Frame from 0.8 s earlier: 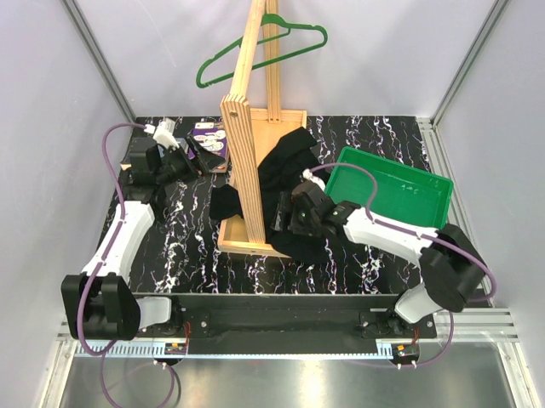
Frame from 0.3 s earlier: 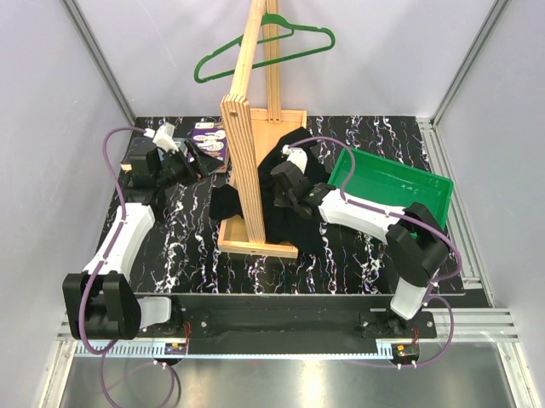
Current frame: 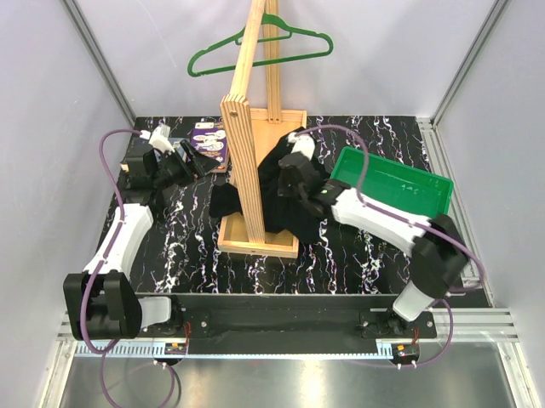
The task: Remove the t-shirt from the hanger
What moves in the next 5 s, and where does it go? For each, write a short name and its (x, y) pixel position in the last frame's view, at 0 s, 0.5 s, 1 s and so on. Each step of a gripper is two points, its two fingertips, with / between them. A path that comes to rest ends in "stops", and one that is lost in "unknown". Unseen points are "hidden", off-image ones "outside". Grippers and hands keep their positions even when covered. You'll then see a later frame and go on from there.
black t-shirt: (278, 189) (313, 153) (401, 170) (400, 134) (399, 116) (404, 135) (421, 161) (406, 167) (393, 180) (381, 200) (381, 198)
robot's right gripper: (283, 180)/(283, 180) (352, 95)/(352, 95) outside outside outside outside (510, 51)/(510, 51) (451, 46)/(451, 46) (448, 84)/(448, 84) (392, 201)/(392, 201) (374, 204)/(374, 204)

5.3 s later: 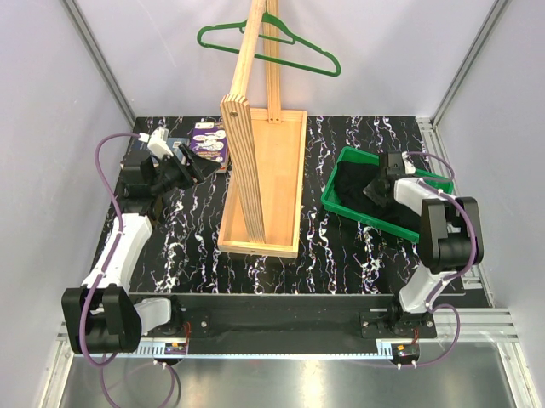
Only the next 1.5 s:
robot's left gripper: (206, 170)/(219, 164) (206, 171)/(220, 164) (214, 181)/(232, 176) (200, 223)/(216, 219)
robot's right gripper: (368, 198)/(368, 198) (364, 178)/(387, 193) (332, 195)/(357, 205) (337, 229)/(360, 240)

